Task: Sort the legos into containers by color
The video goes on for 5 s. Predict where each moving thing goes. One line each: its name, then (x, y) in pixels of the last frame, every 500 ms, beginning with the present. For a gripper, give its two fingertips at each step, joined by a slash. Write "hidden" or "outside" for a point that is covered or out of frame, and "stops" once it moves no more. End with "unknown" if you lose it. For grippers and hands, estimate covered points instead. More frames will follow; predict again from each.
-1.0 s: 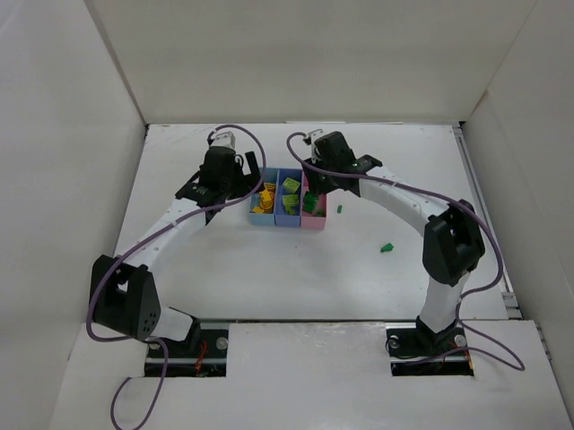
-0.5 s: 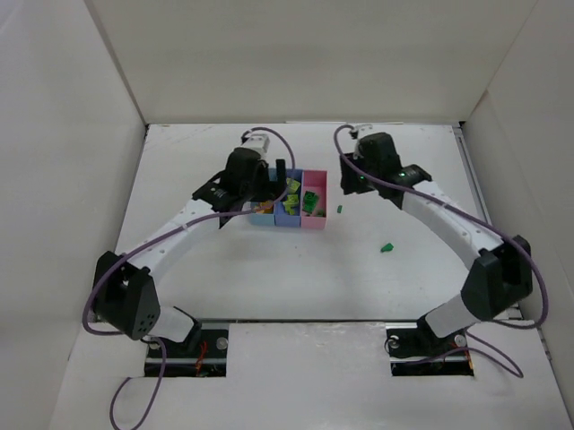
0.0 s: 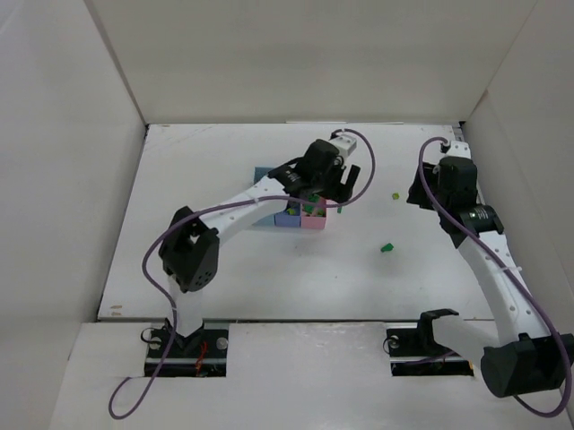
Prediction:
tiny dark green lego: (340, 209) (340, 209) hidden hidden hidden hidden hidden hidden (310, 199) stops
green lego brick: (387, 247) (387, 247) (387, 247) (387, 247) (387, 247) (387, 247) (387, 247) (387, 247) (387, 247) (387, 247) (391, 149)
robot's left gripper: (328, 183)/(350, 194) (336, 197)/(348, 202) (339, 203)/(348, 206) (339, 208)/(346, 211) (341, 209)/(343, 210) (340, 185)/(343, 186) (315, 169)/(318, 170) (307, 176)/(315, 178) (284, 185)/(316, 189) (256, 187)/(290, 185) (245, 184)/(279, 180)
robot's right gripper: (411, 189)/(428, 192) (412, 200)/(429, 203) (413, 200)/(430, 204) (413, 200)/(431, 204) (413, 202)/(430, 204) (412, 207)/(429, 210) (409, 212)/(426, 215) (407, 218)/(424, 222) (391, 238)/(409, 242) (378, 249)/(395, 253) (384, 246)/(387, 247)

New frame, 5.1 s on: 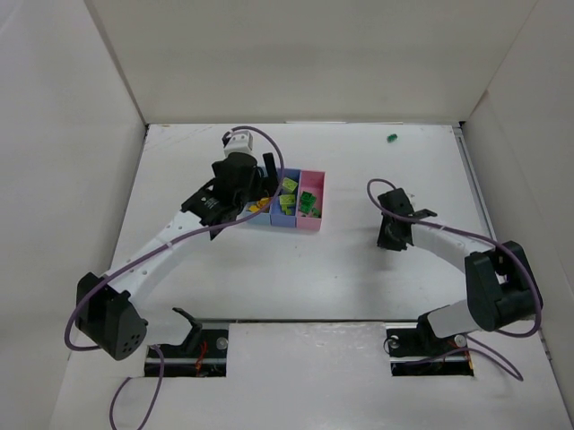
green lego brick: (392, 138) (410, 122) stops
small lime lego: hidden hidden hidden hidden (396, 195) hidden hidden hidden hidden (287, 198) (287, 198)
robot's left gripper: (244, 184)/(277, 180) (239, 183)/(272, 179) (224, 179)/(257, 171) (222, 180)/(254, 172) (220, 180)/(253, 171) (217, 183)/(248, 171) (208, 199)/(237, 183) (206, 202)/(235, 185) (204, 202)/(234, 185) (204, 204)/(234, 187) (208, 205)/(237, 188)
robot's right gripper: (382, 245)/(386, 246) (384, 196)/(398, 199) (387, 188)/(406, 190) (390, 193)/(400, 194) (392, 198)/(396, 198) (324, 172)/(327, 171) (268, 182)/(271, 179) (273, 187)/(282, 181) (279, 179)/(304, 164) (357, 184)/(388, 178) (371, 200)/(403, 197)

